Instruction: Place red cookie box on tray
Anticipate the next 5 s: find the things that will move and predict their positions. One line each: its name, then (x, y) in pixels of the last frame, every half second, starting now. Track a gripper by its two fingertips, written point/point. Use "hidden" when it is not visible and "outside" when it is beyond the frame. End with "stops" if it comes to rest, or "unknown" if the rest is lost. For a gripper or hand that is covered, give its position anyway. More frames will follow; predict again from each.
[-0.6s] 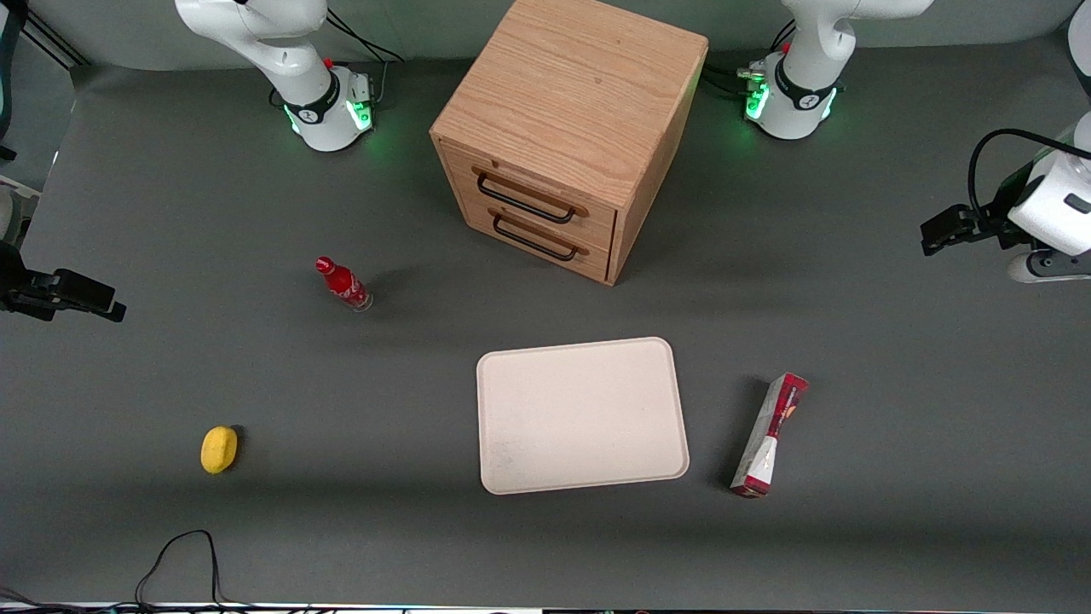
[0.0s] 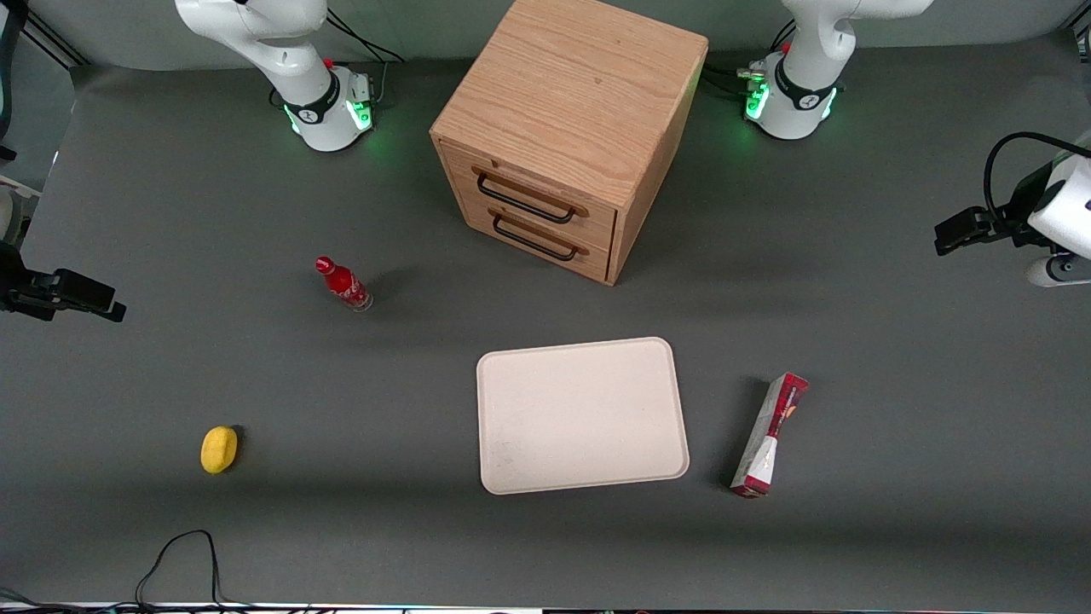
gripper: (939, 250)/(1009, 242) (938, 249)/(1008, 242) (930, 265)/(1004, 260) (856, 370)/(926, 372) (828, 386)/(896, 392) (832, 371)/(892, 409) (808, 378)/(862, 419) (780, 410)/(826, 448) (753, 420)/(794, 453) (752, 421)/(783, 447) (765, 433)/(767, 435)

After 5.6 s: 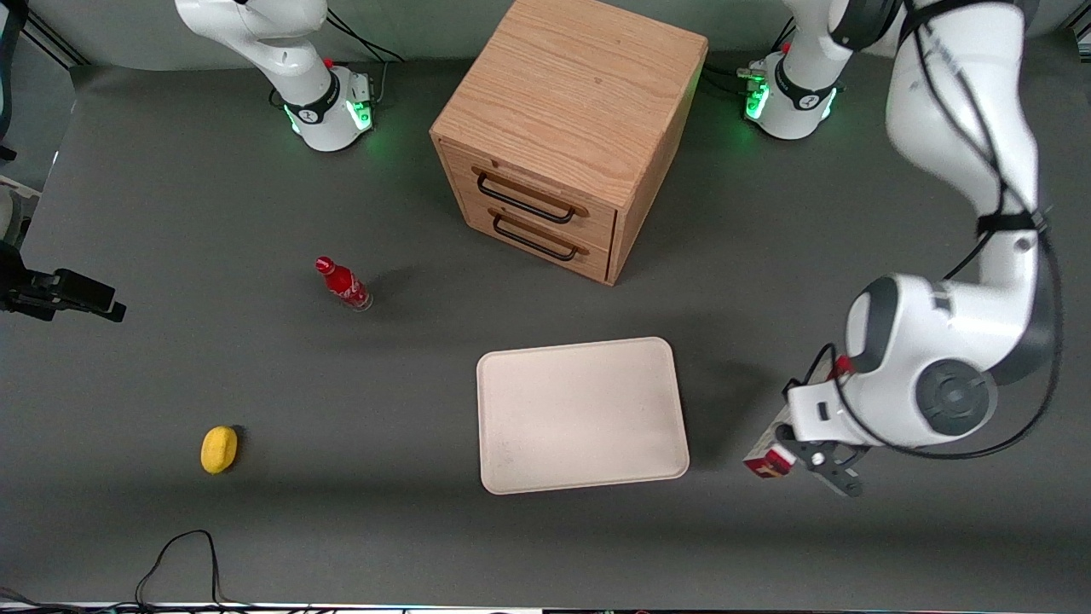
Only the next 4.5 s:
red and white cookie box: (803, 416) (750, 402) (698, 388) (661, 381) (655, 390) (650, 398) stops
gripper: (799, 415)/(801, 416) (857, 339)/(860, 340) (776, 348)/(779, 348) (650, 387)/(652, 387) (642, 407)/(644, 407) (643, 404)/(645, 404) (631, 406)/(661, 404) (666, 368)/(724, 364) (799, 304)/(865, 301) (938, 264)/(1008, 261)

